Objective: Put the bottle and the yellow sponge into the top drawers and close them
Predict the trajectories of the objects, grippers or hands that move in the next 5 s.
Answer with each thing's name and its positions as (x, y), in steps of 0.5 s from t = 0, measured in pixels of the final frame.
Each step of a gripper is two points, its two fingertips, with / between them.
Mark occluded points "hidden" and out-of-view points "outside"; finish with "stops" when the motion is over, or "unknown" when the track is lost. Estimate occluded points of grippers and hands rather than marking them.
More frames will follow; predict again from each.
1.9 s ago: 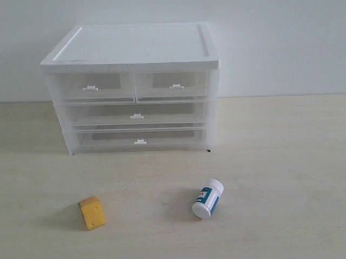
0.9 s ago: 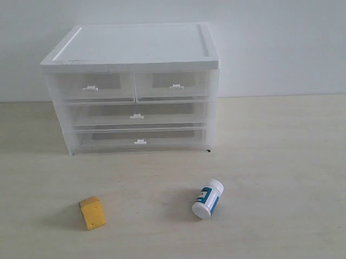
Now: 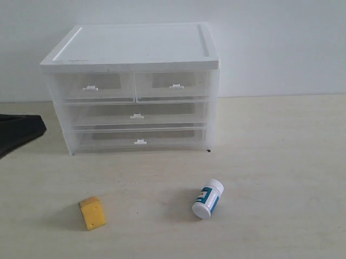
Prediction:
robot's left gripper: (37, 122)/(38, 121) (67, 125)/(68, 124) (79, 99)/(80, 98) (82, 88)/(86, 84) (79, 85)/(90, 78) (76, 91)/(88, 84) (79, 92)/(91, 86) (81, 93)/(92, 88) stops
robot's right gripper: outside outside outside (253, 83)/(253, 83) (225, 95)/(225, 95) (193, 80)/(194, 100) (188, 80)/(188, 98) (170, 77)/(172, 95) (171, 89)/(171, 89) (167, 96)/(167, 96) (171, 122)/(171, 122)

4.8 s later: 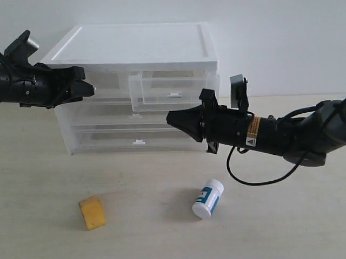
small clear plastic drawer: (172, 90) (172, 90) (172, 90) (172, 90) (172, 89) (172, 89) (173, 91) (175, 94) (176, 97) stops
robot's right gripper: (169, 116)/(169, 116) (175, 110)/(175, 110) (176, 90)/(181, 109) (175, 89)/(179, 107) (175, 91)/(176, 98) (176, 94)/(176, 95) (178, 99)/(178, 100) (180, 106)/(180, 106) (183, 114)/(183, 114) (183, 141)/(185, 143) (190, 179)/(214, 179)

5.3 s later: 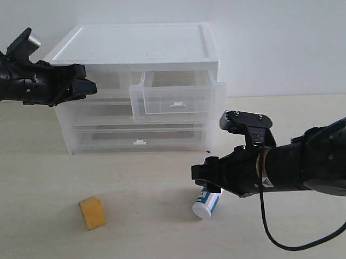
white bottle with blue label: (208, 199) (209, 199) (205, 184) (193, 140) (175, 56) (174, 52) (180, 69) (187, 86) (188, 93) (188, 93) (184, 93)
robot's right gripper: (198, 178)/(223, 179) (200, 198)/(216, 199) (198, 189)/(213, 187) (181, 148)/(197, 143) (155, 52)/(171, 44) (162, 63)/(176, 51) (175, 65)/(188, 54) (171, 65)/(191, 50) (169, 62)/(192, 52) (206, 52)/(206, 52) (220, 69)/(220, 69)

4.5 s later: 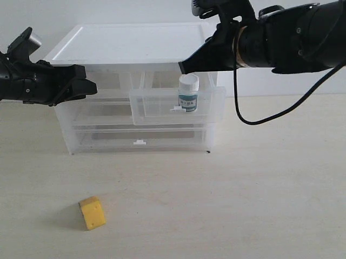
white bottle with blue label: (188, 93) (184, 93) (176, 96) (164, 103) hidden hidden hidden hidden (165, 83) hidden hidden
small clear plastic drawer: (176, 99) (176, 99) (176, 99) (176, 99) (176, 99) (176, 98) (175, 93) (174, 88) (172, 85) stops
robot's left gripper: (85, 93)/(96, 88) (85, 93)/(96, 88) (85, 93)/(96, 88) (85, 93)/(96, 88) (85, 93)/(96, 88) (85, 93)/(96, 88) (85, 93)/(96, 88) (85, 93)/(96, 88) (86, 93)/(97, 88) (83, 91)/(89, 80) (96, 104)/(98, 92)
robot's right gripper: (206, 52)/(206, 52) (220, 69)/(220, 69) (188, 71)/(188, 71) (157, 68)/(157, 68) (174, 96)/(174, 96) (179, 101)/(179, 101) (174, 100)/(174, 100) (174, 79)/(174, 79) (178, 83)/(178, 83) (166, 88)/(166, 88) (170, 83)/(170, 83)

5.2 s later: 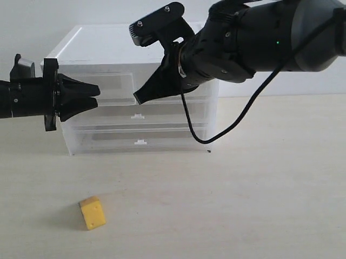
small clear plastic drawer: (94, 89) (95, 87) (95, 87) (92, 93) (90, 98) (88, 104) (85, 110) stops
robot's left gripper: (97, 104)/(99, 91) (99, 97)/(100, 86) (99, 95)/(100, 91) (98, 105)/(99, 102) (93, 121)/(94, 117) (92, 126)/(93, 123) (92, 131)/(95, 113) (88, 150)/(95, 133) (50, 203)/(71, 192) (31, 209)/(55, 199) (27, 181)/(52, 172)
robot's right gripper: (168, 82)/(168, 82) (167, 87)/(167, 87) (171, 81)/(171, 81) (167, 84)/(167, 84) (168, 85)/(168, 85) (168, 86)/(168, 86) (169, 85)/(183, 81) (172, 111)/(185, 107) (150, 173)/(163, 169) (95, 205)/(126, 189) (81, 208)/(112, 192)

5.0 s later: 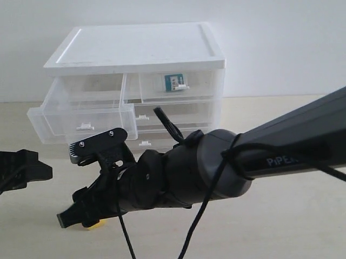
yellow sponge: (92, 213) hidden hidden (47, 59) (89, 111) hidden (81, 103) (81, 98) (81, 93) (81, 89) (82, 85)
small clear plastic drawer: (85, 110) (85, 110) (85, 110) (85, 110) (85, 110) (87, 111) (87, 111) (87, 108) (87, 105) (88, 100) (88, 96)
robot's left gripper: (27, 181)/(52, 172) (17, 177)/(42, 169) (14, 181)/(40, 173) outside/(16, 180) outside/(25, 178) stops
robot's right gripper: (81, 208)/(112, 192) (73, 217)/(104, 200) (70, 231)/(88, 221) (38, 78)/(62, 70) (62, 76)/(97, 66) (49, 108)/(58, 105) (72, 155)/(72, 155) (84, 128)/(84, 128) (82, 95)/(83, 95) (75, 93)/(75, 93) (92, 111)/(92, 111)

